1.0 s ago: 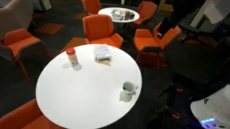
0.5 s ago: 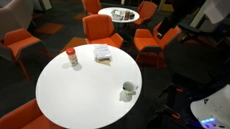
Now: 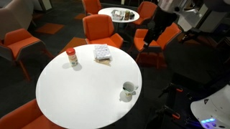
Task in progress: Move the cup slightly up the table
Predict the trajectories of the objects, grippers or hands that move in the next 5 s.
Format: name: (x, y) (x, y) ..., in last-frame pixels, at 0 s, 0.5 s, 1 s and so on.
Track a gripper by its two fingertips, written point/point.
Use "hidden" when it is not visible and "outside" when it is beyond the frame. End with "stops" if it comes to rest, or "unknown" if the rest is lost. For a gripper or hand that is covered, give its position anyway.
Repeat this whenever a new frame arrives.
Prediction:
white patterned cup: (129, 89) (129, 89) (129, 89) (129, 89) (129, 89) (129, 89) (129, 89) (129, 89) (129, 87) (126, 77) (121, 73)
gripper: (153, 40)/(145, 47) (146, 64)/(142, 73) (137, 82)/(136, 93) (135, 86)/(137, 97) (134, 87)/(137, 97) (131, 87)/(135, 98) (131, 91)/(133, 96) (131, 93)/(131, 93) (131, 91)/(131, 91) (127, 81)/(127, 81) (121, 74)/(121, 74)

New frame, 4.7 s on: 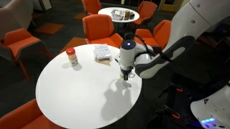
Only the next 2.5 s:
white patterned cup: (125, 73) (118, 72) (112, 72) stops
gripper: (125, 78)/(125, 78) (117, 74)/(117, 74) (110, 75)/(110, 76) (109, 75)/(108, 76) (109, 69)/(104, 75) (119, 59)/(112, 66)

